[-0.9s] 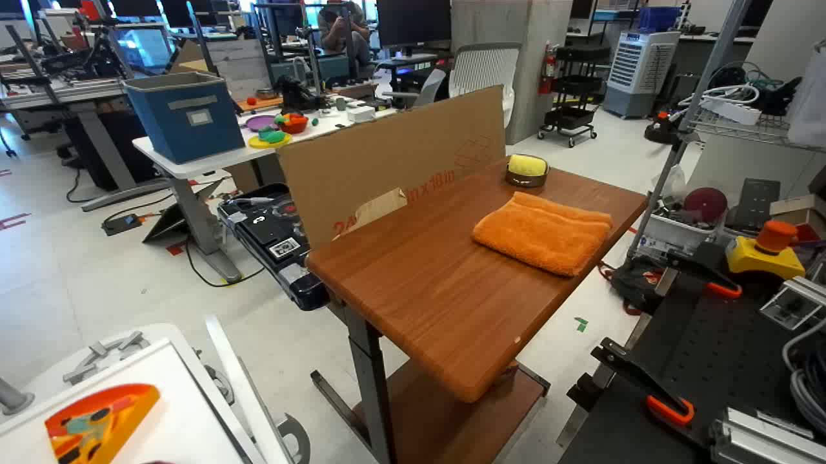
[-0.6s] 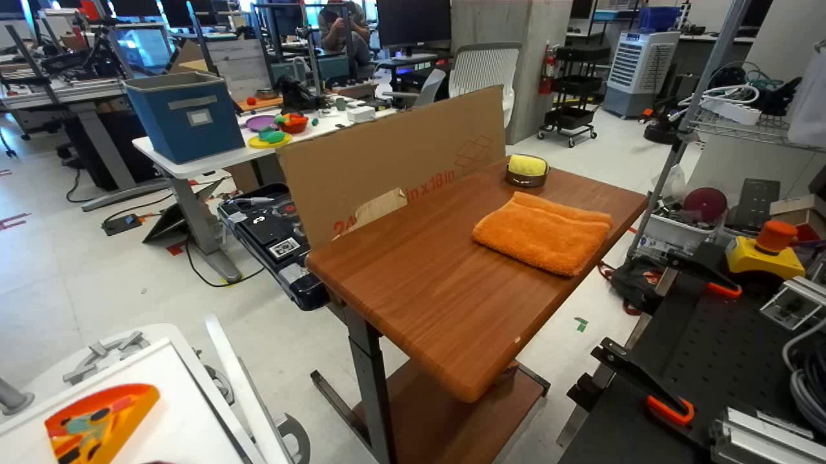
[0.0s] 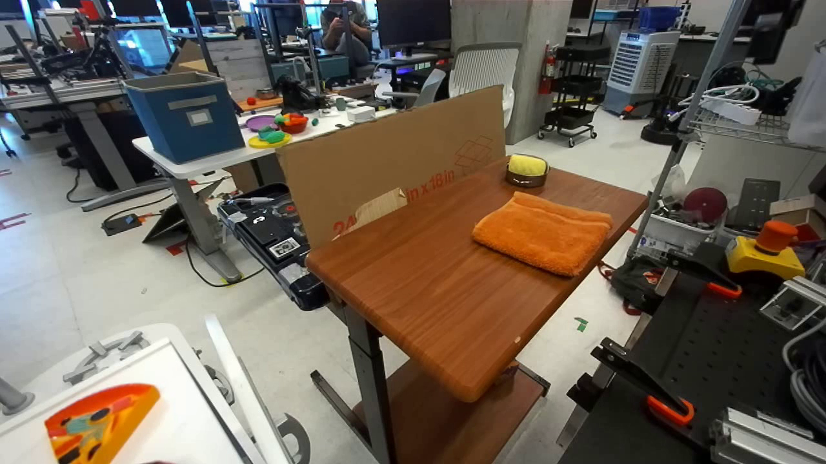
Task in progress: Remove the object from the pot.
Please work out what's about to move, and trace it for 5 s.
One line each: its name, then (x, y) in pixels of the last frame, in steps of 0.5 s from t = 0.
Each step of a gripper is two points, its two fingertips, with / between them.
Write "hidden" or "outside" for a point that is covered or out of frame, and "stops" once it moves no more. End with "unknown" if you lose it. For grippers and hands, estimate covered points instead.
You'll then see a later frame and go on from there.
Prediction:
yellow sponge: (527, 166) (527, 166) (527, 166) (527, 166) (527, 166) (529, 166) (542, 167) (574, 174) (606, 181) (627, 188) (626, 194)
gripper: (767, 64)/(762, 58) (651, 90)/(631, 93) (590, 108)/(569, 114) (543, 140)/(523, 147) (534, 157)/(515, 165) (537, 162)/(528, 167) (541, 161)/(538, 163) (555, 132)/(553, 133) (612, 143)/(611, 144) (635, 195)/(635, 197) (632, 186)/(630, 197)

